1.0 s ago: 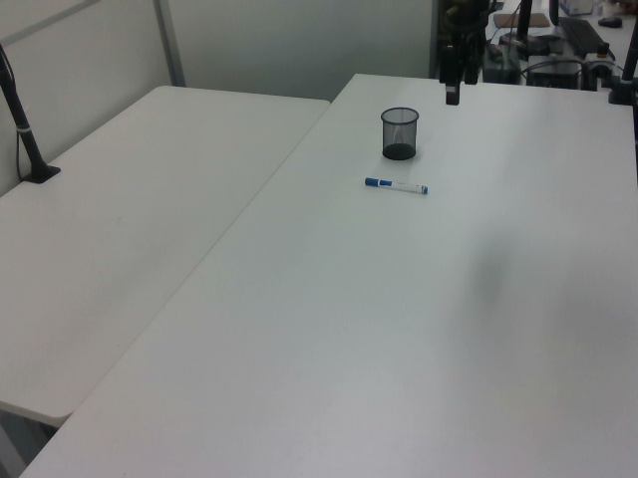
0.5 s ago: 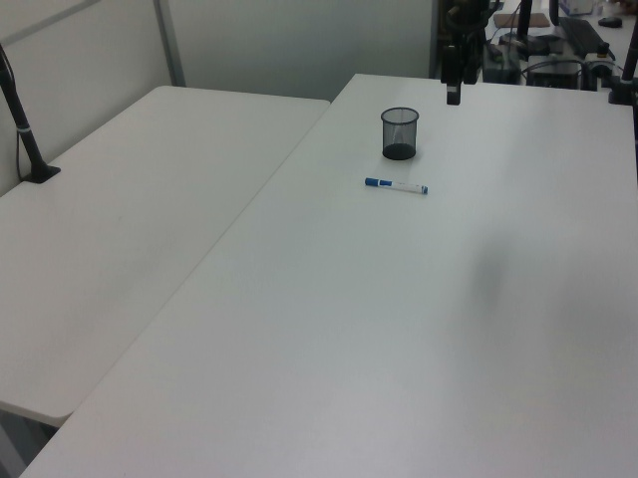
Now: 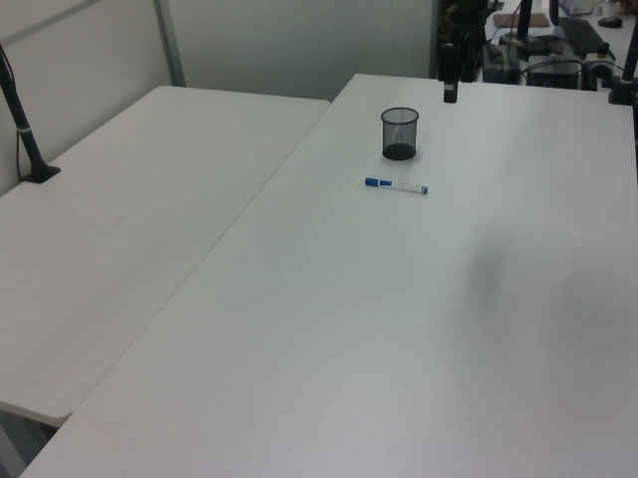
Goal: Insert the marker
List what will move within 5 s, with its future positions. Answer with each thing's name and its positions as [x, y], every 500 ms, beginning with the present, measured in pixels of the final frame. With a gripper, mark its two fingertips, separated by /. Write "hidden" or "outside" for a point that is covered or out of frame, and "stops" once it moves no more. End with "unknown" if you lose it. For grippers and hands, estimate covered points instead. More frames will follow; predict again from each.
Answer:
blue and white marker: [396, 186] [396, 186] [396, 186] [396, 186] [396, 186] [396, 185] [390, 174] [376, 118] [385, 78] [397, 76] [398, 90]
gripper: [465, 82]/[449, 101] [445, 81]/[425, 98] [419, 111]/[400, 128] [400, 145]/[382, 162] [388, 165]/[377, 178] [383, 177]/[378, 184] [376, 169]/[373, 172] [361, 107]/[357, 110] [375, 62]/[371, 64] [387, 62]/[383, 64] [388, 79]/[384, 82]

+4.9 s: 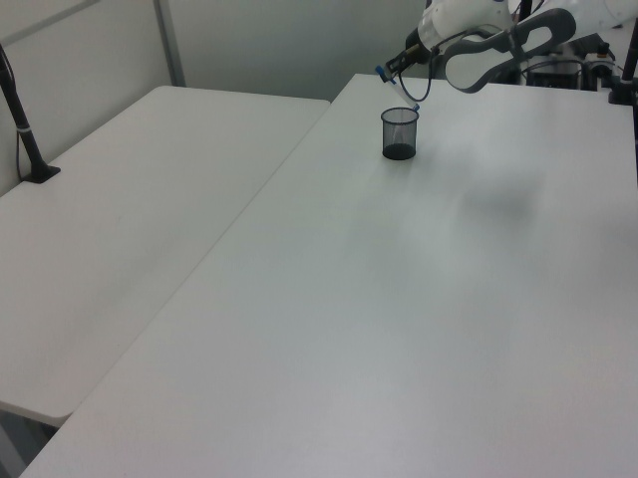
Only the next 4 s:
blue and white marker: [398, 88] [396, 96] [393, 99] [392, 100] [390, 103] [392, 112] [397, 126] stops
gripper: [388, 76]/[384, 78] [387, 84]/[383, 87] [383, 87]/[379, 89] [382, 84]/[378, 86] [381, 96]/[377, 98] [376, 90]/[366, 96] [382, 69]/[359, 83] [378, 77]/[356, 92] [398, 87]/[379, 109]

